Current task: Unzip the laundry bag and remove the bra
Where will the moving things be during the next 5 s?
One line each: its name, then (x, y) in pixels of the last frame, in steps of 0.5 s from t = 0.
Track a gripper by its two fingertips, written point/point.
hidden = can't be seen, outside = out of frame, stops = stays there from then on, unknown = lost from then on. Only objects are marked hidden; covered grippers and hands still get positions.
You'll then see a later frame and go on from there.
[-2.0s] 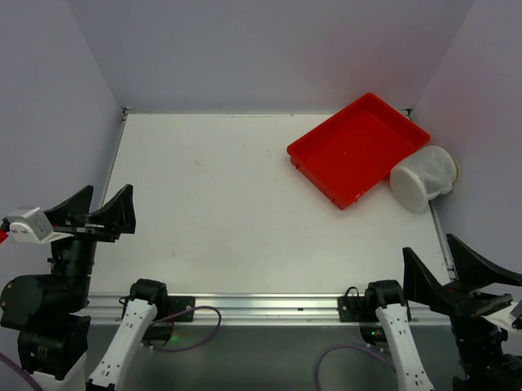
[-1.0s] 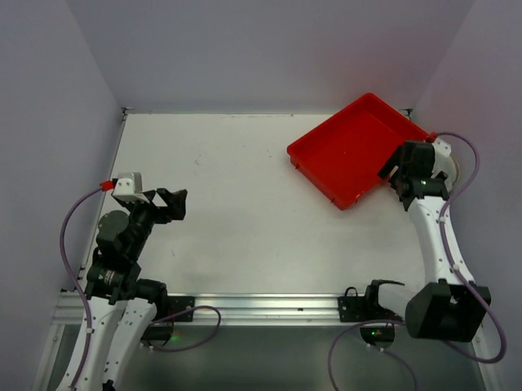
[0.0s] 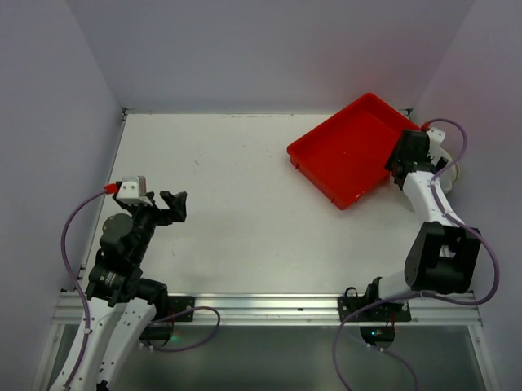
white mesh laundry bag: (423, 178) (430, 194) (381, 182) (288, 194) (238, 211) (219, 222) (225, 222) (225, 222) (222, 225) (223, 214) (226, 215)
robot's left gripper: (154, 193)/(184, 192) (154, 193)/(184, 192) (155, 193)/(185, 192) (149, 197)/(179, 192) (154, 198)/(183, 193) (200, 187)/(227, 186) (200, 194)/(228, 189) (203, 194)/(228, 182) (217, 198)/(219, 197) (227, 186)/(227, 186) (225, 187)/(225, 187)
robot's right gripper: (401, 166)/(427, 180) (413, 182)/(414, 182) (360, 158)/(361, 158) (263, 209)/(266, 206) (228, 251)/(249, 229) (280, 233)/(306, 225) (278, 240)/(302, 233) (276, 244)/(299, 236) (276, 245)/(299, 236) (267, 242)/(282, 236) (241, 236)/(250, 231)

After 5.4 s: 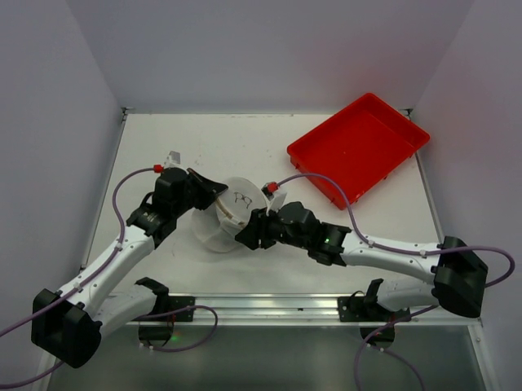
white mesh laundry bag: (228, 215) (229, 215) (229, 216) (241, 219) (231, 218) (228, 221) (228, 222) (249, 214) (264, 214) (263, 218) (263, 220)
robot's left gripper: (226, 187)/(226, 187) (226, 187)/(226, 187) (225, 188)/(225, 188) (232, 191)/(233, 191) (205, 181)/(226, 168) (189, 229)/(209, 214) (218, 227)/(219, 226) (236, 215)/(236, 215) (231, 181)/(250, 175) (211, 211)/(231, 202) (239, 216)/(239, 216)
robot's right gripper: (236, 237)/(245, 233) (232, 232)/(239, 230) (241, 228)/(241, 228) (275, 228)/(275, 228) (240, 227)/(240, 227) (227, 236)/(227, 236) (229, 238)/(229, 238) (282, 227)/(282, 227) (256, 228)/(256, 228) (234, 229)/(234, 229) (240, 229)/(240, 229)

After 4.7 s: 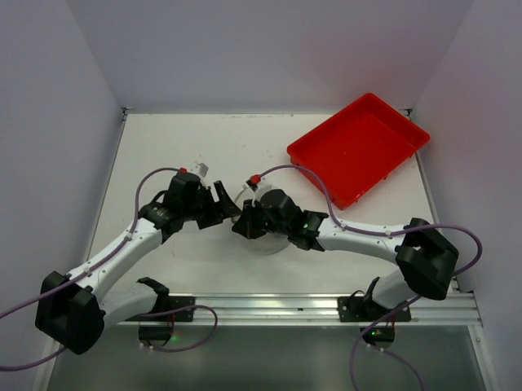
white mesh laundry bag: (263, 219) (263, 219) (266, 208) (259, 211) (256, 212) (259, 206) (258, 202) (255, 206) (256, 210) (258, 214) (259, 218)
robot's left gripper: (223, 219)/(240, 212) (238, 213)/(238, 213) (244, 189)/(245, 188) (211, 190)/(234, 181) (228, 223)/(243, 215) (235, 212)/(235, 212) (234, 182)/(251, 176) (217, 213)/(235, 204) (238, 213)/(238, 213) (237, 240)/(240, 238) (214, 212)/(234, 205)
robot's right gripper: (233, 228)/(233, 228) (262, 229)/(262, 229) (283, 224)/(283, 224) (244, 226)/(244, 226) (236, 232)/(236, 232) (280, 226)/(280, 226) (261, 231)/(261, 231) (235, 228)/(235, 228) (254, 230)/(254, 230) (271, 236)/(271, 236) (286, 233)/(306, 225)

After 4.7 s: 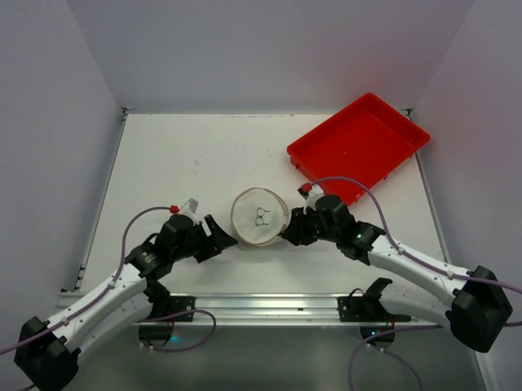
white mesh laundry bag: (259, 218) (259, 218) (261, 218) (266, 218) (275, 225) (284, 232) (285, 233) (285, 234) (286, 233) (283, 229) (281, 227)
robot's left gripper: (221, 249)/(236, 241) (221, 208)/(240, 203) (237, 200)/(237, 200) (264, 198)/(264, 198) (308, 237)/(323, 246) (242, 191)/(267, 192) (244, 212)/(245, 212) (243, 216)/(243, 216) (245, 216)/(245, 216) stops
robot's right gripper: (282, 235)/(288, 233) (290, 230)/(311, 223) (294, 229)/(315, 224) (300, 225)/(322, 220) (340, 216)/(362, 215) (302, 222)/(324, 217) (271, 220)/(287, 217) (261, 217)/(277, 218) (258, 215)/(272, 217) (255, 211)/(269, 215) (256, 215)/(256, 215)

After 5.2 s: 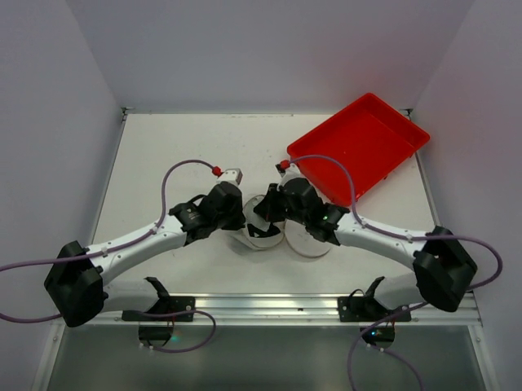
white mesh laundry bag: (281, 227) (284, 237) (282, 235) (281, 235) (281, 235) (281, 235) (281, 235) (281, 235) (278, 236) stops
white bra: (260, 217) (265, 202) (305, 154) (371, 126) (360, 143) stops
black bra: (262, 231) (261, 231) (257, 226) (256, 226) (258, 226) (259, 226) (258, 226) (257, 225) (256, 225) (261, 223) (269, 202)
robot's left gripper: (244, 219)/(244, 219) (234, 218)/(234, 218) (232, 218)/(232, 218) (233, 220)/(233, 220) (238, 222)/(238, 222) (238, 221)/(238, 221) (238, 218)/(238, 218) (239, 217)/(239, 217) (237, 220)/(237, 220) (235, 223)/(235, 223) (235, 225)/(235, 225)
robot's right gripper: (255, 209)/(255, 209) (266, 200)/(266, 200) (325, 125)/(325, 125) (388, 97)/(388, 97) (370, 120)/(378, 130) (355, 121)/(376, 138) (267, 227)/(286, 225) (245, 223)/(265, 218) (248, 229)/(258, 227) (255, 228)/(255, 228) (279, 207)/(279, 207)

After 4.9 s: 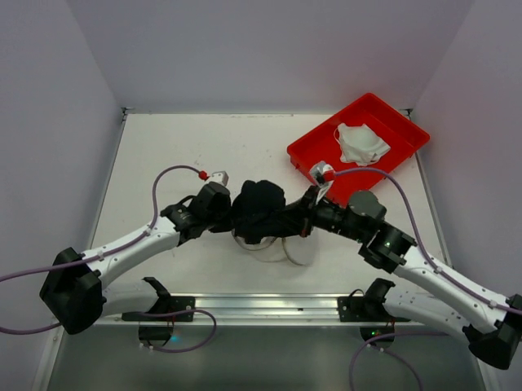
white mesh laundry bag: (273, 236) (281, 238) (281, 238) (281, 238) (282, 237) (280, 236) (271, 238) (266, 237) (270, 232) (260, 228) (261, 230)
black bra: (263, 212) (308, 145) (356, 140) (343, 152) (331, 161) stops
robot's left gripper: (235, 223)/(235, 223) (233, 229)/(233, 229) (232, 229)/(232, 229) (233, 229)/(233, 229) (233, 230)/(233, 230) (233, 221)/(233, 221) (218, 228)/(218, 228) (216, 229)/(216, 229) (227, 235)/(227, 235) (242, 235)/(242, 235) (243, 239)/(243, 239)
robot's right gripper: (273, 214)/(273, 214) (328, 146)/(329, 146) (363, 132)/(364, 132) (333, 149)/(349, 159) (327, 164)/(348, 174) (309, 236)/(331, 245) (308, 233)/(328, 240) (304, 238)/(317, 242) (313, 233)/(313, 233) (281, 224)/(281, 224) (245, 229)/(245, 229)

